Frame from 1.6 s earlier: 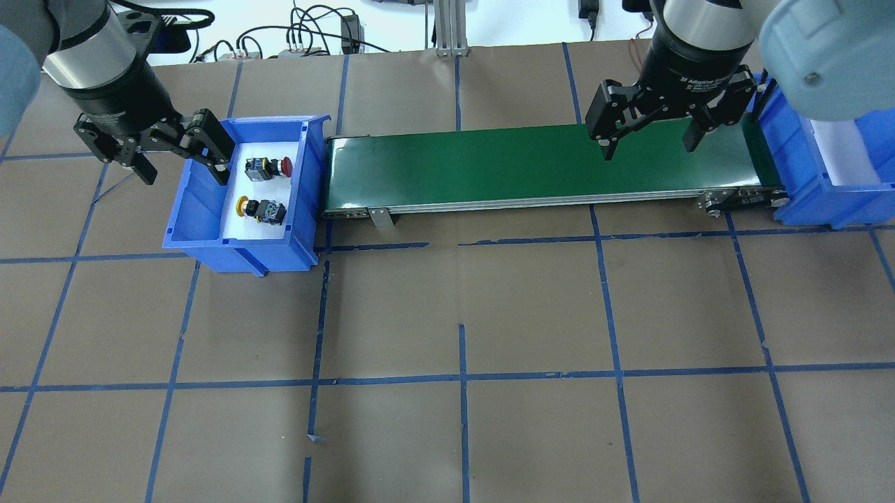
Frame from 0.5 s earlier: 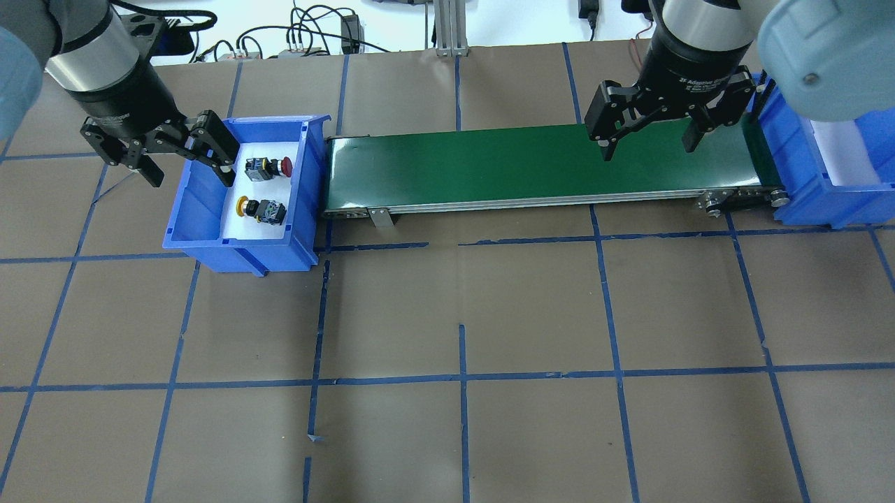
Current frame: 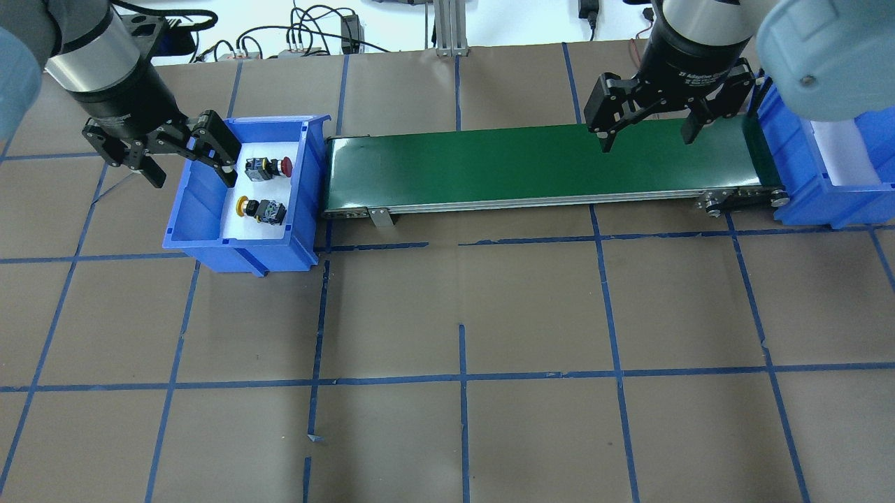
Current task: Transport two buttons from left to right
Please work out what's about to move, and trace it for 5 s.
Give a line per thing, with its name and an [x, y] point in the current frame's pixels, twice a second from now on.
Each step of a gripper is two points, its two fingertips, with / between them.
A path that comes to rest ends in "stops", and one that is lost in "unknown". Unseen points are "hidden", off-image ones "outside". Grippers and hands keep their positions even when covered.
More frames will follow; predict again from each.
robot's left gripper: [166, 183]/[232, 182] [166, 183]/[231, 182] [166, 182]/[232, 182] [166, 182]/[232, 181] [178, 156]/[239, 158] [193, 146]/[248, 153] [192, 130]/[236, 153] [194, 136]/[223, 168] [216, 123]/[232, 161] [241, 123]/[254, 161] [258, 133]/[270, 169]

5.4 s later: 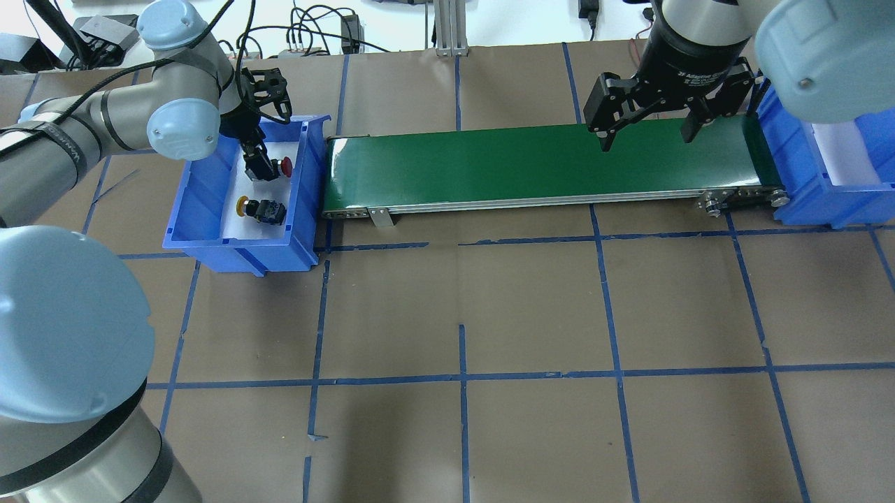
red push button: [268, 168] [268, 168] [268, 167] [260, 159] [244, 144] [261, 133] [333, 138] [359, 148] [370, 162] [377, 160] [385, 159]
robot's left gripper: [260, 140]/[272, 176] [264, 148]/[275, 183] [265, 155]/[275, 183] [262, 156]/[267, 169] [237, 141]/[243, 154] [258, 129]/[267, 142] [329, 135]/[339, 147] [355, 144]/[365, 156] [350, 138]/[370, 164] [292, 99]/[322, 135] [228, 110]/[249, 147]

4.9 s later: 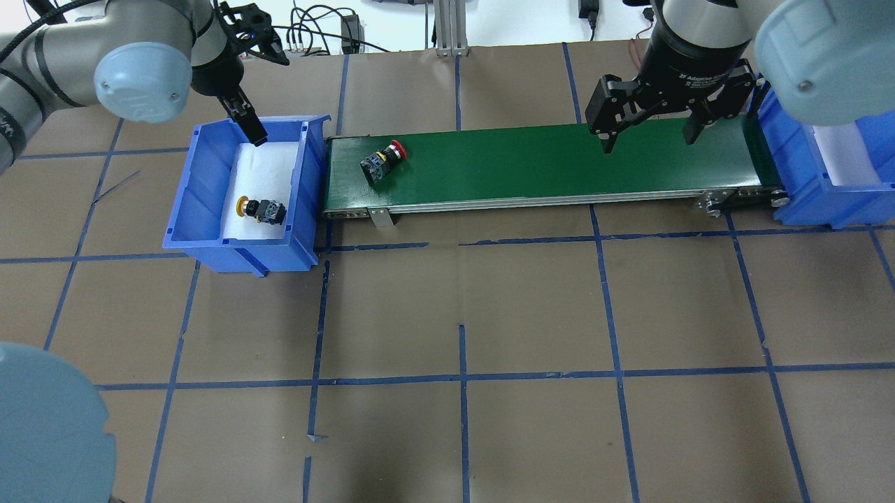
red push button: [383, 159] [391, 159] [399, 159] [407, 159] [415, 158] [422, 158] [429, 158] [437, 157] [446, 156] [453, 156] [462, 155]
robot's left gripper: [235, 105]/[260, 141] [224, 132]/[232, 172] [238, 158]/[237, 203] [254, 167]/[252, 212] [265, 175]/[263, 217] [268, 185]/[267, 216] [264, 196]/[264, 203] [254, 185]/[254, 185] [252, 182]/[253, 196] [255, 173]/[256, 215] [262, 179]/[263, 221]
robot's right gripper: [608, 147]/[683, 140] [607, 147]/[682, 140] [608, 147]/[683, 140] [607, 147]/[682, 140] [607, 147]/[683, 140] [607, 147]/[683, 140] [608, 141]/[684, 135] [611, 125]/[686, 134] [601, 122]/[664, 148] [559, 142]/[610, 174] [510, 157]/[556, 187]

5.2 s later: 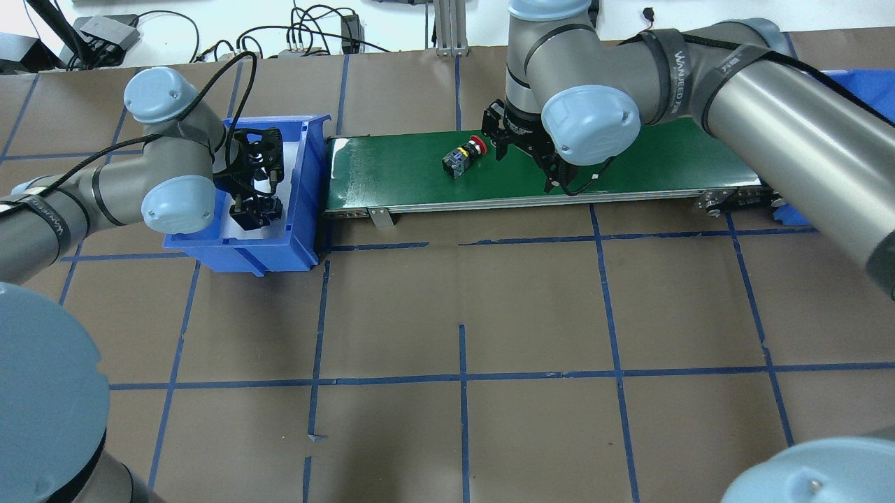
red push button: [464, 155] [472, 155] [479, 155] [487, 155] [493, 154] [500, 153] [522, 139] [613, 115] [737, 103] [864, 108] [874, 138]
yellow push button: [259, 208] [256, 201] [251, 191] [235, 172] [237, 154] [284, 146] [320, 154] [342, 163] [356, 170] [368, 179] [375, 178]
robot's left gripper: [263, 181]/[264, 222] [268, 192]/[269, 213] [262, 183]/[263, 202] [241, 165]/[243, 186] [243, 142]/[247, 164] [294, 134]/[300, 155] [328, 146]/[336, 165] [352, 154]/[359, 173] [354, 146]/[364, 176] [336, 123]/[353, 168] [269, 110]/[294, 154]
robot's right gripper: [503, 158]/[547, 188] [481, 147]/[522, 176] [473, 134]/[513, 163] [465, 144]/[505, 171] [474, 150]/[510, 173] [486, 160]/[501, 168] [506, 148]/[522, 154] [607, 124]/[627, 125] [737, 112]/[761, 107] [872, 127]/outside outside

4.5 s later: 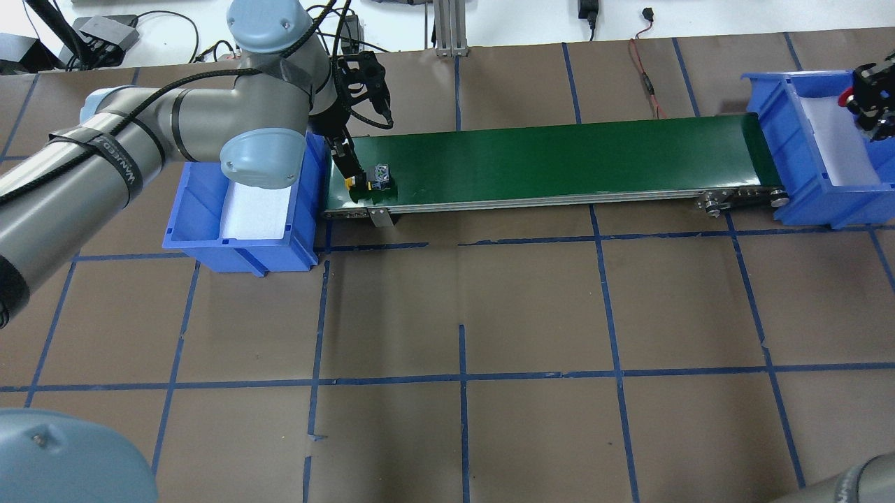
red push button: [864, 108] [873, 137] [883, 166] [884, 174] [879, 165] [877, 144] [870, 135] [855, 131] [843, 125] stops
yellow push button: [368, 179] [375, 178] [383, 178] [390, 177] [396, 177] [403, 176] [411, 176] [418, 176] [425, 175] [433, 175] [440, 174]
robot's left gripper: [337, 123]/[354, 168] [270, 111]/[295, 154] [231, 111]/[278, 139] [184, 149]/[247, 157] [164, 174]/[230, 180] [148, 181]/[219, 187] [149, 185]/[221, 186] [144, 187]/[218, 189] [150, 189]/[222, 193] [160, 187]/[230, 191] [164, 189]/[233, 193]
robot's right gripper: [868, 127]/[893, 121] outside outside [886, 179]/outside [883, 167]/outside [878, 147]/outside [870, 138]/[891, 136] [853, 134]/[873, 132] [843, 127]/[863, 125] [844, 125]/[863, 122] [836, 124]/[856, 122]

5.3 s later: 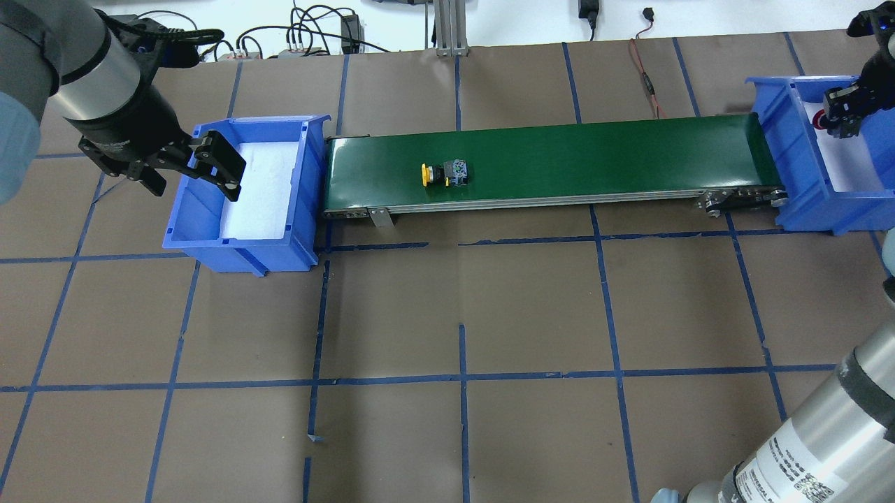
yellow push button: [445, 173] [452, 173] [459, 172] [467, 172] [475, 172] [482, 171] [490, 170] [498, 170] [505, 170] [513, 170] [520, 169]
robot's left gripper: [167, 190]/[235, 195] [168, 191]/[235, 195] [169, 191]/[236, 194] [162, 189]/[231, 193] [162, 193]/[232, 197] [164, 205]/[234, 209] [166, 211]/[236, 216] [168, 215]/[237, 220] [168, 217]/[237, 222] [171, 222]/[239, 227] [172, 225]/[240, 230]
robot's right gripper: [835, 125]/[854, 123] [834, 127]/[858, 123] [834, 125]/[860, 121] [823, 114]/[862, 107] [770, 86]/[827, 72] [659, 75]/[719, 73] [603, 103]/[660, 91] [593, 166]/[622, 125] [579, 184]/[586, 138] [561, 179]/[565, 134] [549, 185]/[552, 140]

